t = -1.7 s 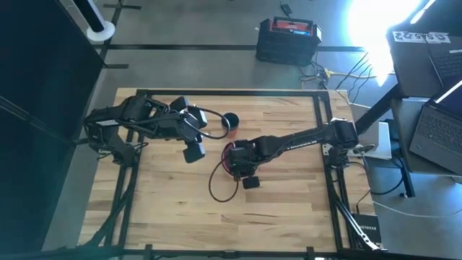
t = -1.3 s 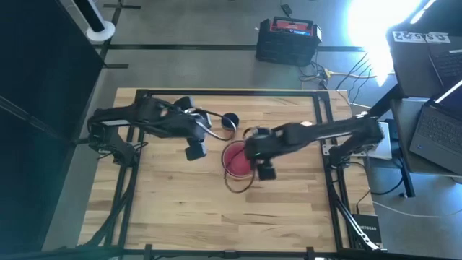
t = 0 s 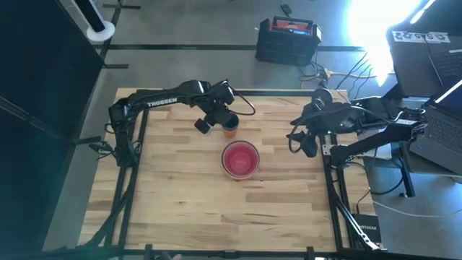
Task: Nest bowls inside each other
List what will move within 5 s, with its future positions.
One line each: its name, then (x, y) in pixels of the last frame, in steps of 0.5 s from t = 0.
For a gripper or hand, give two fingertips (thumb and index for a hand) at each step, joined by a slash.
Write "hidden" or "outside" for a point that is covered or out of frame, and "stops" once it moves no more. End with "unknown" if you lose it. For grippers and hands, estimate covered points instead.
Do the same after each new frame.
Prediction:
orange and blue cup: (230, 125) (230, 125) (227, 125) hidden hidden hidden hidden hidden hidden (205, 156) (205, 156)
robot's left gripper: (224, 118)/(220, 122) (225, 125)/(220, 129) (220, 128)/(220, 129) (202, 146)/(202, 146) (208, 161)/(208, 161) (206, 165)/(206, 165) (206, 164)/(206, 165) (204, 162)/(204, 165) (206, 157)/(206, 160) (196, 140)/(196, 140) (163, 123)/(163, 123)
robot's right gripper: (286, 136)/(290, 125) (287, 136)/(290, 124) (288, 135)/(292, 124) (295, 130)/(301, 118) (296, 135)/(301, 123) (296, 137)/(301, 126) (296, 137)/(301, 126) (296, 137)/(301, 126) (296, 137)/(300, 126) (294, 139)/(294, 136) (301, 122)/(301, 122)

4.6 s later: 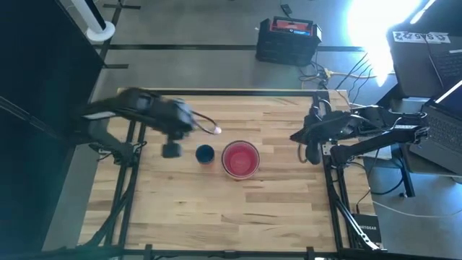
robot's left gripper: (188, 134)/(188, 134) (162, 124)/(162, 124) (165, 128)/(165, 128) (165, 136)/(165, 136) (165, 139)/(165, 139) (165, 139)/(165, 139) (165, 139)/(165, 139) (173, 142)/(173, 142) (172, 152)/(172, 152) (162, 150)/(162, 150) (172, 154)/(172, 154)
robot's right gripper: (290, 139)/(290, 138) (308, 118)/(308, 118) (308, 125)/(308, 125) (293, 141)/(293, 141) (291, 139)/(291, 139) (286, 147)/(286, 146) stops

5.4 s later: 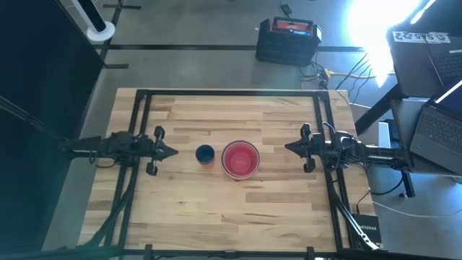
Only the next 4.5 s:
human hand: outside outside outside outside outside outside outside outside (461, 181)/(453, 172) (460, 171)/(448, 160)

